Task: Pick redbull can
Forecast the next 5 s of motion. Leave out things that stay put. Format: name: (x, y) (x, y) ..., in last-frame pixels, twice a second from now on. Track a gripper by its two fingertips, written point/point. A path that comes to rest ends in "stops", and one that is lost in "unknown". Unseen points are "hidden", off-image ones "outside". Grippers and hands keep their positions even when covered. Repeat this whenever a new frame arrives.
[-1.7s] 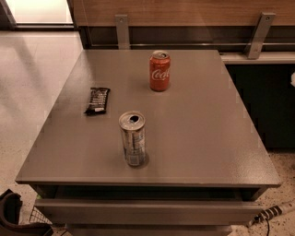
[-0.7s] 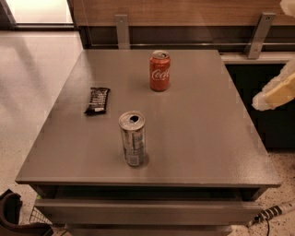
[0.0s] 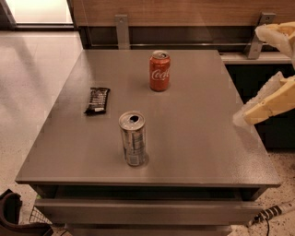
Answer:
robot gripper: (236, 119)/(259, 32) (221, 126)/(242, 41) (212, 132)/(232, 50) (207, 137)/(225, 59) (197, 142)/(214, 67) (184, 146)/(201, 74) (171, 152)/(186, 83) (162, 156)/(175, 90) (154, 162)/(166, 97) (150, 164)/(162, 98) (145, 166)/(158, 99)

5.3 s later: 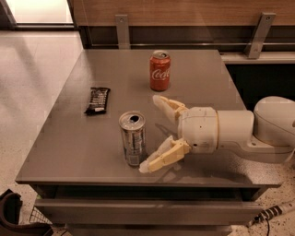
robot gripper: (142, 168)/(156, 99) (134, 169)/(149, 98) (118, 159)/(133, 104) (118, 143)/(126, 114) (118, 139)/(128, 115) stops

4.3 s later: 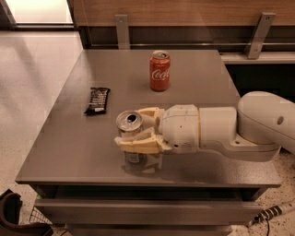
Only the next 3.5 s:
robot gripper: (117, 141)/(126, 116) (117, 141)/(126, 116) (117, 141)/(126, 116) (117, 141)/(126, 116) (117, 141)/(126, 116) (117, 139)/(127, 114) (117, 152)/(131, 106) (118, 165)/(135, 99)

